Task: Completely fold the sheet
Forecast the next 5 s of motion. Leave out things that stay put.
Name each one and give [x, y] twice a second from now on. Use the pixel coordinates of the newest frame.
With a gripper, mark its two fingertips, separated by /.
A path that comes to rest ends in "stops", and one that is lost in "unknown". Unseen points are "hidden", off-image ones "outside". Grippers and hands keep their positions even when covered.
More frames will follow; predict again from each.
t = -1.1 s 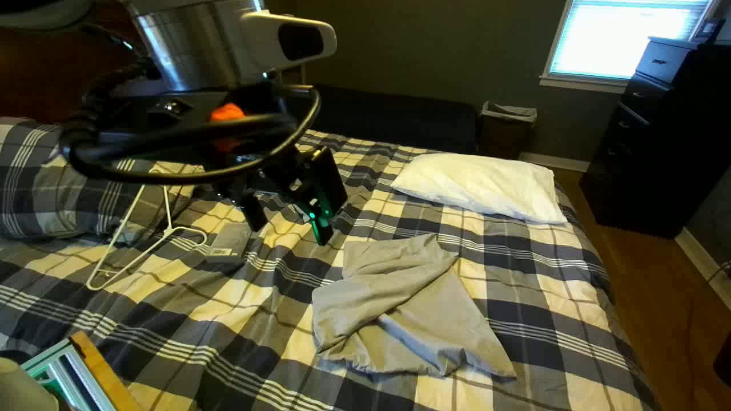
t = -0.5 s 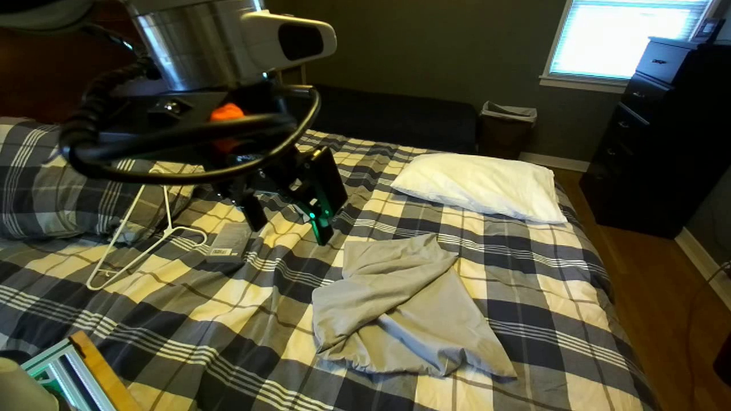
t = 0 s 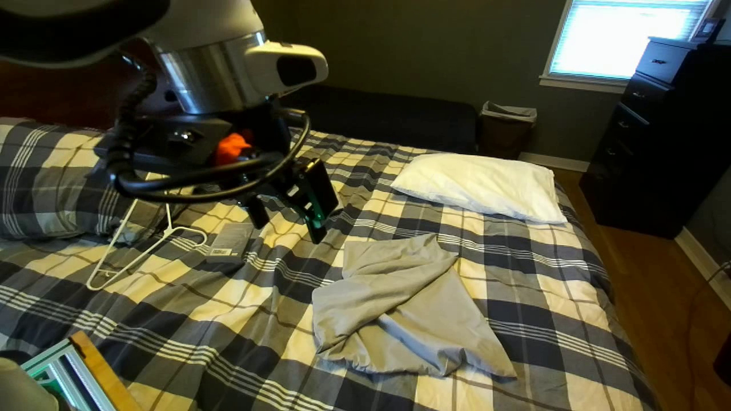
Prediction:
gripper: [321, 239]/[268, 227] [312, 244]/[274, 234] [311, 251]/[276, 241] [300, 254]/[282, 240] [300, 275]/[288, 263] [303, 280]/[289, 268] [319, 271]/[302, 260] [324, 277]/[308, 265] [320, 288]/[308, 274] [327, 297]/[316, 285] [323, 295]/[319, 291]

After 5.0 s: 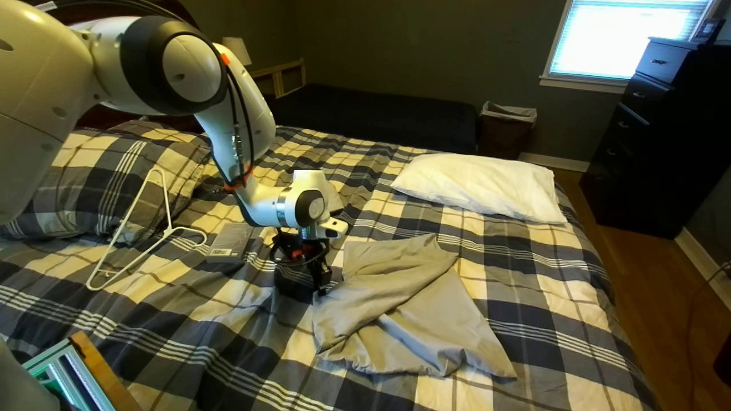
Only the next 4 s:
grey sheet: [405, 312] [406, 312] [407, 312] [409, 313] [411, 312] [413, 312] [417, 312] stops
gripper: [323, 295]/[319, 291] [319, 290]/[319, 290] [345, 286]/[345, 286] [369, 297]/[369, 297] [412, 316]/[412, 316] [456, 335]/[456, 335] [510, 364]/[510, 364] [524, 371]/[524, 371] [526, 357]/[543, 347]

